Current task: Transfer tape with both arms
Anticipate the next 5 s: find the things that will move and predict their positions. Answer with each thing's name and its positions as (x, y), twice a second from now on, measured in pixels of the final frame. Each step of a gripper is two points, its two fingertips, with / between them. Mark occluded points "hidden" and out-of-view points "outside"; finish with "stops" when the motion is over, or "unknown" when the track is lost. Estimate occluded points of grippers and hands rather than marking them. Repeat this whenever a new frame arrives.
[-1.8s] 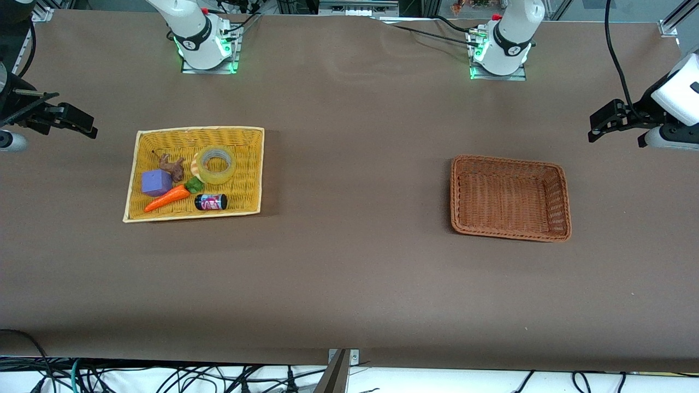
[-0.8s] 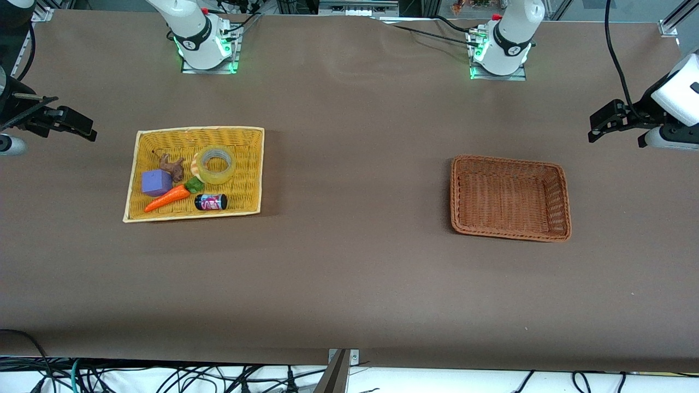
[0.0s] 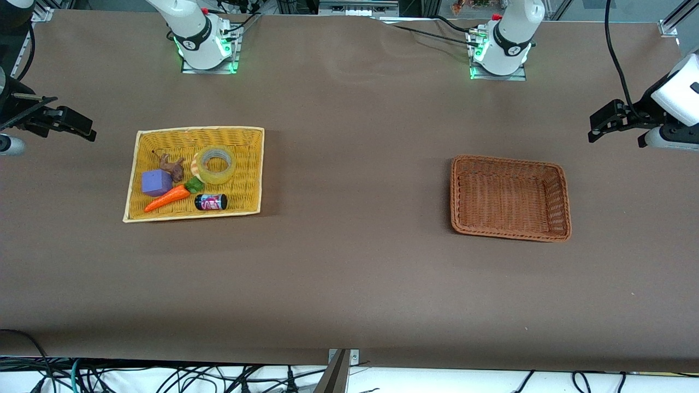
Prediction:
robot's right gripper: (49, 133)/(92, 137) (48, 133)/(91, 137) (47, 133)/(90, 137) (48, 134)/(91, 138) (74, 145)/(115, 147) (165, 170)/(201, 174) (180, 172)/(213, 174) (173, 171)/(203, 171) (177, 168)/(206, 168) (181, 167)/(208, 166) (193, 167)/(200, 167)

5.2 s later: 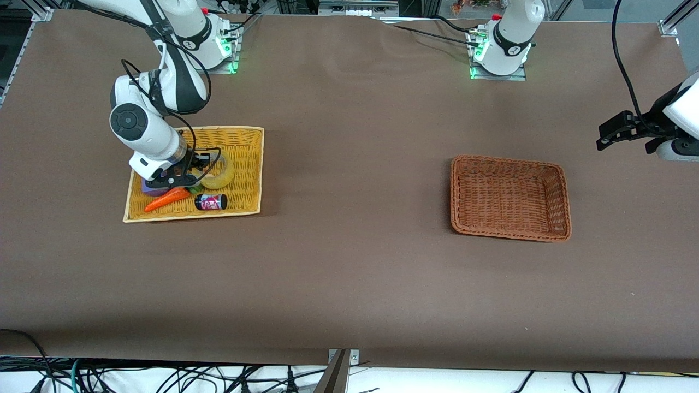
yellow tape roll: (215, 171) (239, 170) (315, 172) (359, 174) (368, 176) stops
robot's left gripper: (600, 146)/(645, 149) (598, 146)/(643, 149) (595, 146)/(641, 149) (597, 146)/(643, 150) (596, 147)/(642, 150) (593, 147)/(638, 152) (562, 146)/(603, 153) (476, 161)/(512, 168) (402, 170)/(433, 181) (377, 174)/(404, 185) (367, 179)/(386, 188)
robot's right gripper: (192, 169)/(199, 168) (213, 165)/(221, 166) (301, 165)/(308, 167) (343, 165)/(350, 167) (351, 171)/(357, 173) (347, 170)/(366, 175) (281, 184)/(318, 185) (139, 194)/(180, 192) (63, 168)/(103, 172) (22, 143)/(65, 150) (17, 134)/(63, 136)

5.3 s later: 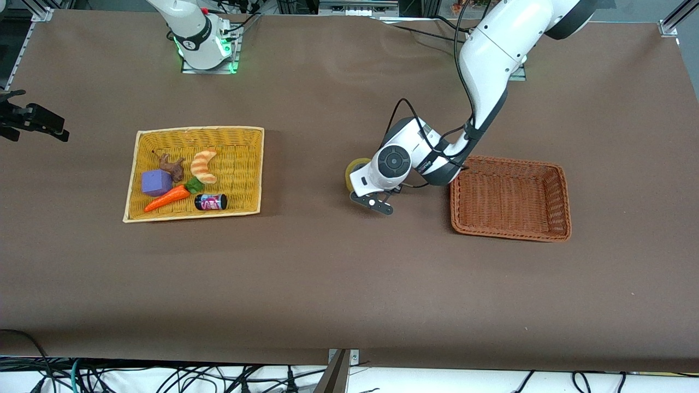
yellow tape roll: (364, 177) (386, 168) (469, 177) (509, 186) (510, 191) (501, 198) stops
robot's left gripper: (372, 182)/(381, 186) (399, 175)/(406, 178) (484, 180)/(492, 181) (523, 189)/(531, 191) (520, 196)/(528, 198) (505, 199)/(527, 207) (545, 173)/(589, 183) (576, 153)/(623, 157) (565, 138)/(610, 140) (577, 136)/(620, 136) (574, 134)/(618, 135)

